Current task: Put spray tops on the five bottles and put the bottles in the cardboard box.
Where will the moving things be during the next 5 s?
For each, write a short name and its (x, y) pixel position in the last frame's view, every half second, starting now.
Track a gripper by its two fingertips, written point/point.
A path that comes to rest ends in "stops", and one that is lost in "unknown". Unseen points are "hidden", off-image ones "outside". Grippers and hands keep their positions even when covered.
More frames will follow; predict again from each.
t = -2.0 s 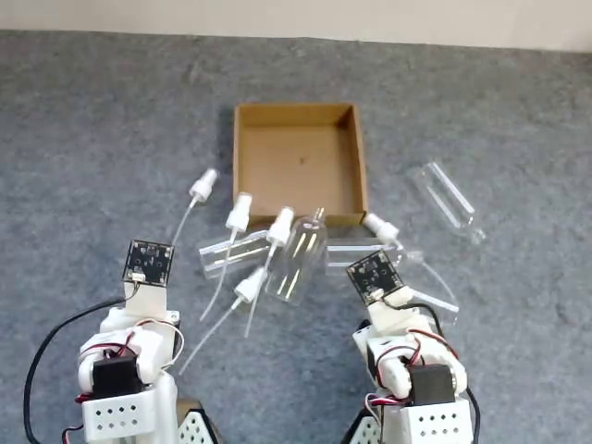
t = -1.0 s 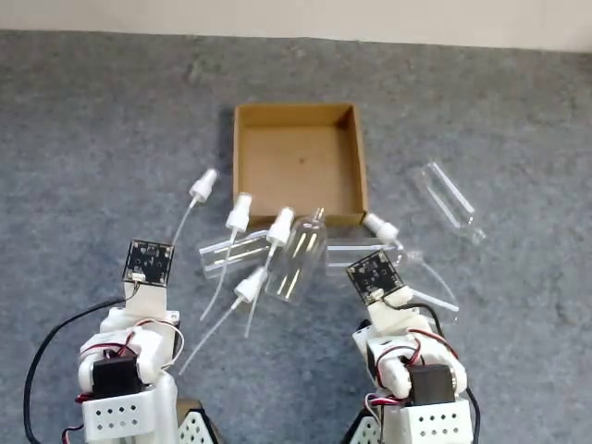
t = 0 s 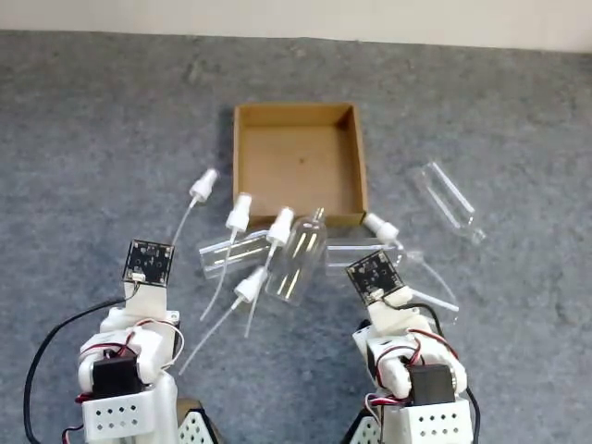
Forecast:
white spray top with tube: (402, 248) (402, 248) (402, 248) (403, 247) (407, 240) (410, 234) (413, 229) stops
clear plastic bottle: (415, 301) (415, 301) (415, 301) (416, 299) (418, 292) (420, 286) (422, 280) stops
right gripper: (372, 310)/(383, 305) (372, 310)/(383, 305) (372, 310)/(383, 305) (377, 305)/(390, 299) (404, 281)/(426, 270) (432, 258)/(462, 241) (451, 235)/(488, 215) (440, 219)/(478, 198) (488, 247)/(523, 227) (536, 272)/(568, 254) (525, 242)/(557, 227)

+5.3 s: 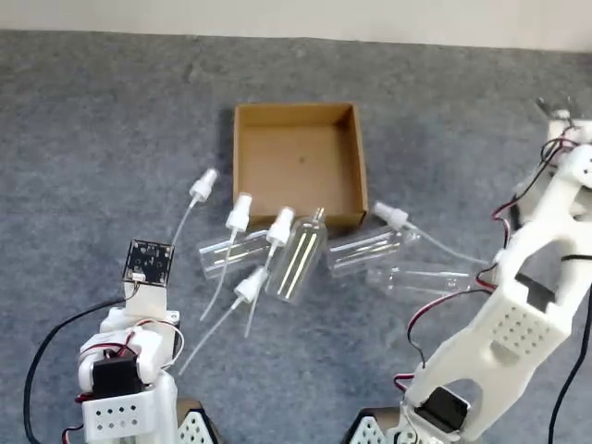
clear plastic bottle: hidden hidden hidden hidden hidden (560, 271) (558, 276) hidden hidden (529, 273) (532, 274)
left gripper: (146, 313)/(157, 314) (146, 313)/(157, 314) (146, 313)/(157, 314) (146, 313)/(157, 314) (146, 313)/(157, 314) (146, 313)/(157, 314) (146, 313)/(157, 314) (139, 309)/(151, 310) (102, 290)/(119, 290) (65, 272)/(88, 270) (110, 218)/(143, 227)
right gripper: (518, 224)/(551, 211) (548, 248)/(558, 218) (548, 285)/(553, 254) (550, 287)/(554, 255) (551, 287)/(559, 256) (551, 287)/(569, 260) (545, 288)/(568, 264) (530, 285)/(563, 270) (515, 285)/(549, 267) (501, 285)/(534, 265) (501, 285)/(534, 265)

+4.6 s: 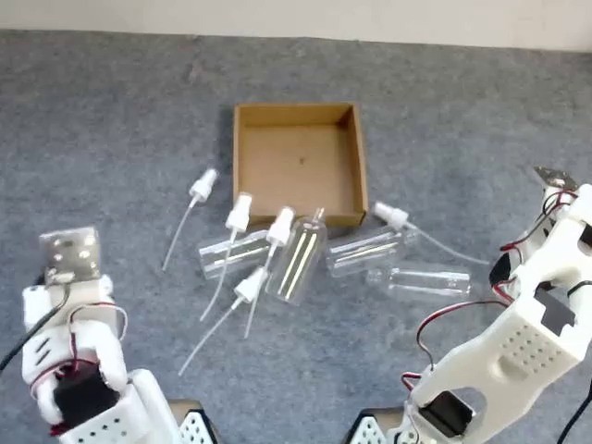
clear plastic bottle: (529, 273) (532, 274) (534, 275) (534, 275) (534, 275) (535, 275) (536, 275) (528, 279) (520, 252) (388, 216) (272, 238)
white spray top with tube: (193, 203) (193, 203) (193, 203) (194, 203) (181, 191) (166, 209) (157, 253) (154, 271) (151, 257) (143, 212) (128, 179)
left gripper: (57, 268)/(81, 266) (123, 205)/(158, 217) (169, 181)/(203, 197) (189, 185)/(211, 196) (181, 172)/(198, 181) (166, 185)/(183, 192) (157, 223)/(174, 229) (154, 239)/(170, 244) (148, 224)/(166, 229) (125, 176)/(153, 176) (96, 144)/(131, 138)
right gripper: (498, 285)/(531, 265) (502, 285)/(535, 265) (504, 285)/(536, 265) (505, 285)/(537, 265) (506, 285)/(538, 266) (508, 284)/(540, 266) (512, 283)/(543, 265) (502, 291)/(533, 270) (490, 257)/(523, 239) (362, 226)/(397, 204) (254, 252)/(286, 225)

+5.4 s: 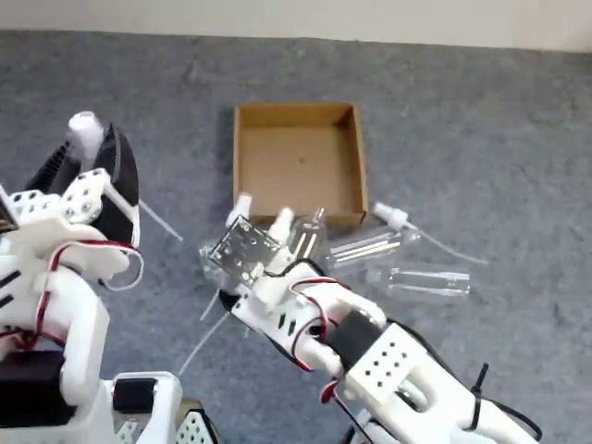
clear plastic bottle: (235, 281) (233, 279) (242, 268) (243, 265) (253, 239) (293, 209) (270, 194) (246, 178) (251, 170) (274, 166) (263, 126)
white spray top with tube: (115, 166) (177, 196) (221, 220) (228, 228) (245, 202) (288, 163) (262, 148) (237, 133) (245, 125) (277, 121) (257, 87)
left gripper: (74, 135)/(111, 124) (148, 162)/(180, 152) (202, 190)/(230, 189) (212, 199)/(241, 201) (219, 194)/(262, 202) (170, 194)/(214, 200) (183, 195)/(234, 213) (195, 197)/(255, 226) (199, 195)/(266, 224) (197, 192)/(271, 212) (178, 190)/(249, 201)
right gripper: (219, 292)/(248, 265) (218, 290)/(247, 263) (228, 277)/(258, 250) (229, 274)/(260, 248) (236, 244)/(273, 220) (265, 196)/(305, 183) (242, 186)/(283, 172) (219, 176)/(261, 162) (225, 166)/(267, 153) (250, 155)/(292, 146) (237, 120)/(278, 108)

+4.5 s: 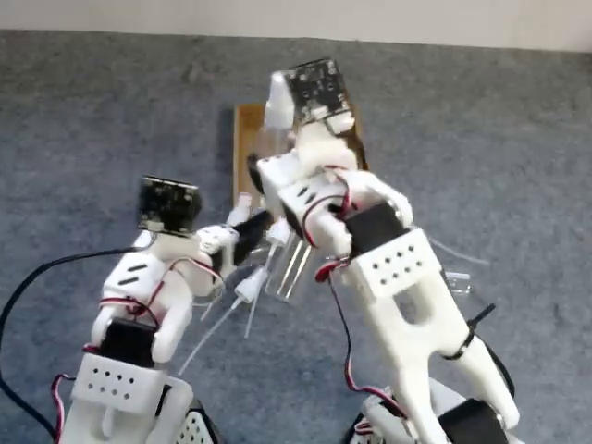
clear plastic bottle: (274, 166) (263, 126) (261, 106) (263, 111) (261, 108) (263, 108) (270, 114) stops
white spray top with tube: (277, 121) (257, 87) (254, 72) (259, 80) (260, 78) (264, 78) (271, 85) (272, 86) hidden (272, 86) (272, 86)
left gripper: (197, 192)/(271, 212) (178, 190)/(249, 201) (161, 190)/(231, 195) (154, 189)/(224, 191) (153, 189)/(223, 190) (153, 189)/(223, 190) (153, 189)/(223, 190) (153, 189)/(223, 190) (153, 189)/(223, 190) (148, 183)/(221, 184) (183, 216)/(239, 231)
right gripper: (250, 155)/(292, 146) (237, 120)/(278, 108) (235, 100)/(275, 90) (238, 105)/(278, 96) (238, 102)/(278, 95) (241, 104)/(282, 97) (247, 118)/(288, 106) (246, 118)/(294, 105) (250, 100)/(305, 91) (279, 116)/(333, 100) (353, 166)/(404, 149)

